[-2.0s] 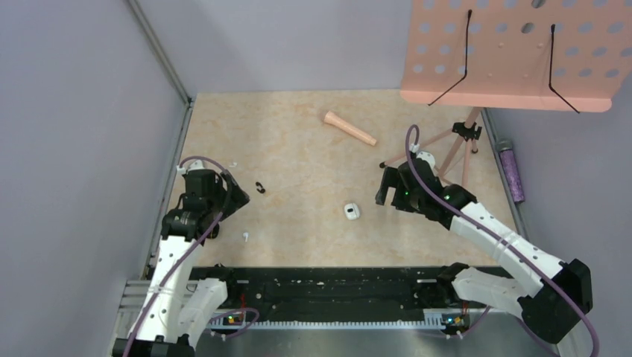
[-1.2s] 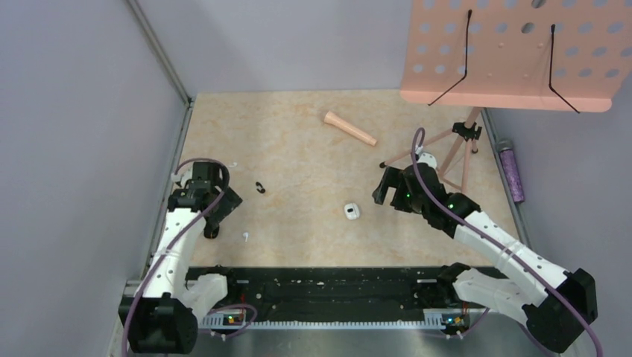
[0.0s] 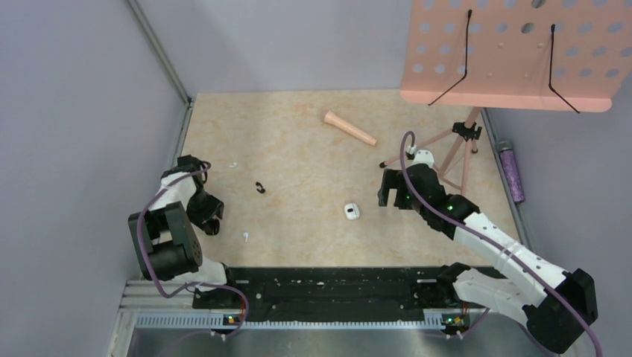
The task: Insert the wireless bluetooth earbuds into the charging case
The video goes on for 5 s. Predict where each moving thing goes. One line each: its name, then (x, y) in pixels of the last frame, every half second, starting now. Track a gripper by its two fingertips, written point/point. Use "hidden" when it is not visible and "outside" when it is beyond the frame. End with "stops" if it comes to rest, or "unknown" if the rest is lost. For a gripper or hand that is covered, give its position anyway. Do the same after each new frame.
black charging case: (212, 227) (215, 222) (241, 208) (244, 207) (256, 199) stops
robot's left gripper: (210, 230)/(220, 219) (214, 229)/(228, 215) (233, 215)/(249, 203) (237, 214)/(253, 203) (268, 213)/(282, 205) (251, 205)/(270, 194) (244, 203)/(256, 191) (250, 200)/(260, 187) (250, 206)/(259, 194) stops

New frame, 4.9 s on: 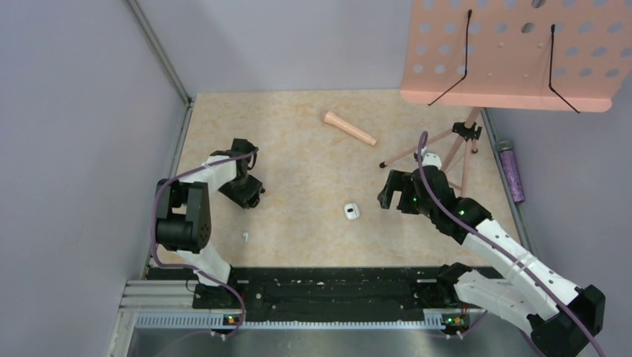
black charging case: (252, 200) (276, 205) (300, 210) (320, 214) (320, 214) (320, 214) (320, 214) (320, 210) (323, 201) stops
robot's left gripper: (248, 207)/(256, 197) (267, 208)/(278, 200) (312, 214)/(325, 210) (305, 213)/(328, 207) (270, 204)/(290, 192) (263, 208)/(284, 194) (266, 212)/(286, 198) (274, 215)/(294, 201) (289, 209)/(308, 193) (308, 207)/(321, 193) (318, 203)/(324, 196)
robot's right gripper: (380, 196)/(408, 199) (381, 197)/(409, 201) (371, 202)/(396, 207) (368, 203)/(391, 208) (332, 220)/(355, 217) (316, 221)/(336, 216) (314, 217)/(327, 213) (313, 215)/(325, 212) (319, 202)/(330, 201) stops

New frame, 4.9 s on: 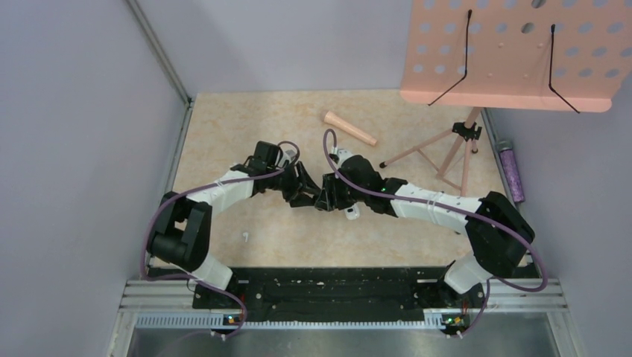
black charging case: (321, 202) (318, 202) (330, 190) (331, 187) (331, 184) (332, 182) (332, 183) (331, 184) (330, 184) (330, 181) (331, 178)
robot's left gripper: (317, 203)/(325, 194) (320, 203)/(324, 199) (326, 191)/(329, 187) (330, 179)/(332, 176) (330, 178)/(332, 175) (329, 182)/(331, 179) (327, 184)/(329, 182) (326, 186)/(329, 184) (325, 185)/(328, 183) (327, 180)/(329, 178) (329, 178)/(331, 176)
robot's right gripper: (317, 205)/(326, 202) (310, 206)/(328, 203) (337, 180)/(347, 183) (337, 179)/(343, 185) (333, 170)/(334, 178) (335, 173)/(335, 182) (338, 173)/(339, 179) (339, 170)/(346, 176) (340, 174)/(349, 180) (335, 175)/(339, 180) (333, 177)/(335, 180)

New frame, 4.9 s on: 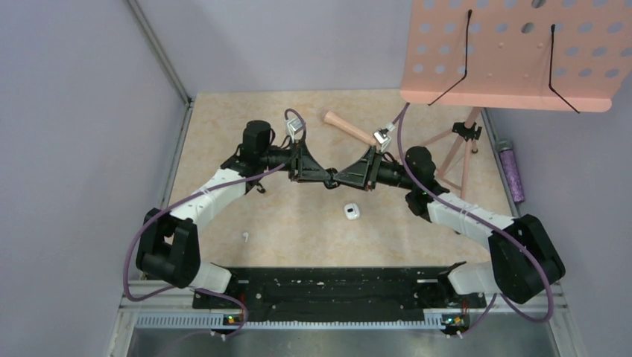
black charging case: (331, 178) (331, 177) (336, 184) (338, 190) (337, 192) (336, 191) (334, 190) (334, 194) (329, 192) (329, 193) (336, 195)
robot's left gripper: (329, 178)/(330, 176) (329, 177)/(331, 175) (322, 179)/(333, 173) (315, 178)/(333, 201) (325, 175)/(336, 202) (332, 181)/(339, 202) (334, 186)/(337, 196) (333, 189)/(335, 193) (325, 194)/(328, 199) (322, 188)/(325, 190) (334, 194)/(335, 195)
robot's right gripper: (333, 176)/(336, 180) (333, 178)/(334, 179) (337, 181)/(338, 183) (342, 193)/(344, 196) (340, 190)/(342, 194) (339, 190)/(341, 195) (339, 188)/(341, 193) (337, 178)/(342, 196) (343, 176)/(351, 196) (355, 182)/(363, 186) (346, 184)/(353, 179)

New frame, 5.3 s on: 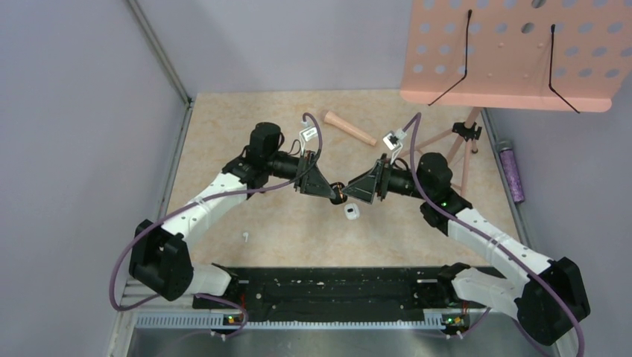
robot's right gripper: (341, 189)/(347, 183) (340, 189)/(348, 184) (344, 189)/(352, 184) (347, 190)/(352, 184) (353, 193)/(347, 189) (353, 189)/(345, 189) (348, 191)/(339, 191) (345, 190)/(335, 190) (344, 186)/(337, 187) stops

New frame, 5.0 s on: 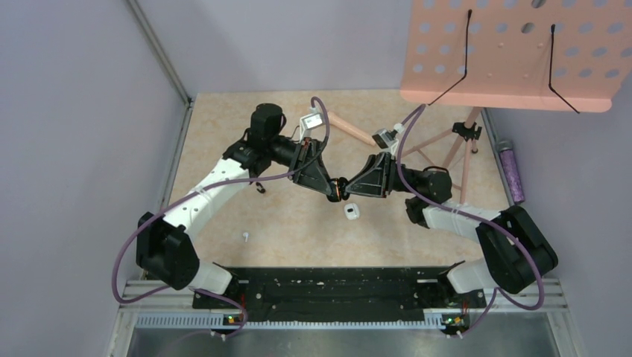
black charging case: (338, 189) (339, 191) (340, 192) (341, 188) (346, 190) (350, 193) (352, 197) stops
robot's left gripper: (334, 190)/(332, 191) (334, 190)/(332, 191) (337, 186)/(332, 190) (329, 173)/(331, 176) (309, 163)/(325, 162) (269, 176)/(290, 164) (256, 191)/(266, 186) (260, 191)/(269, 187) (264, 190)/(274, 186) (277, 192)/(287, 188) (269, 185)/(285, 180)
robot's right gripper: (344, 187)/(341, 187) (344, 187)/(341, 187) (345, 189)/(343, 190) (348, 186)/(346, 187) (349, 185)/(350, 187) (356, 195)/(358, 197) (357, 199)/(359, 201) (358, 198)/(360, 200) (358, 198)/(360, 200) (359, 196)/(361, 198) (355, 202)/(357, 203)

